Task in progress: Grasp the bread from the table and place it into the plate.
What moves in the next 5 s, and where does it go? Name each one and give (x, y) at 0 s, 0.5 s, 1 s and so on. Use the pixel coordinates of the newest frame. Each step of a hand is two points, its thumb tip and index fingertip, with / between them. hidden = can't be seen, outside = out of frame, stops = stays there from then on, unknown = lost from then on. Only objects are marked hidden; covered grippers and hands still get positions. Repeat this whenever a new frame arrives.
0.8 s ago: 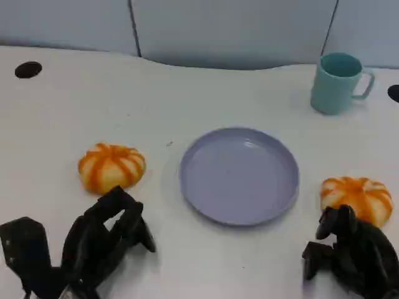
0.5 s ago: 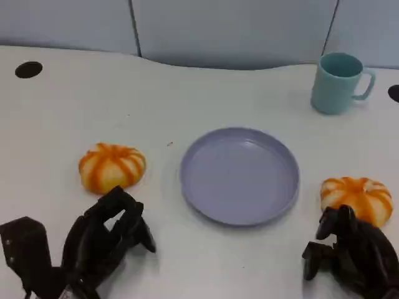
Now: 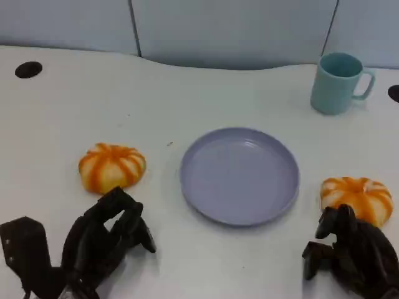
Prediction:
orange striped bread: (112, 168) (112, 168) (112, 168) (112, 168) (112, 168) (112, 168) (112, 168) (111, 167) (110, 170) (115, 156) (147, 125)
left robot hand: (138, 206)/(141, 211) (134, 209)/(141, 209) (128, 207)/(139, 176) (122, 205)/(136, 144) (115, 201)/(132, 129) (109, 194)/(126, 129) (106, 190)/(127, 140) (106, 186)/(128, 149) (108, 186)/(126, 158) (114, 175)/(125, 146) (143, 147)/(155, 115)
right robot hand: (345, 207)/(319, 237) (344, 206)/(317, 236) (340, 206)/(314, 236) (336, 205)/(311, 236) (334, 206)/(309, 237) (335, 207)/(310, 239) (336, 210)/(310, 241) (337, 214)/(311, 245) stops

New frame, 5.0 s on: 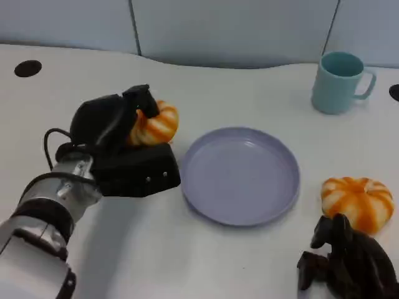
orange striped bread: (147, 125) (196, 131) (232, 148) (237, 171) (229, 179) stops
left robot hand: (143, 147)/(155, 115) (186, 154)/(206, 121) (218, 170)/(241, 139) (223, 189)/(252, 160) (226, 190)/(258, 139) (226, 183)/(245, 119) (206, 179)/(213, 119) (180, 188)/(186, 150) (153, 200)/(161, 188) (144, 215)/(148, 218) (144, 217)/(146, 223)

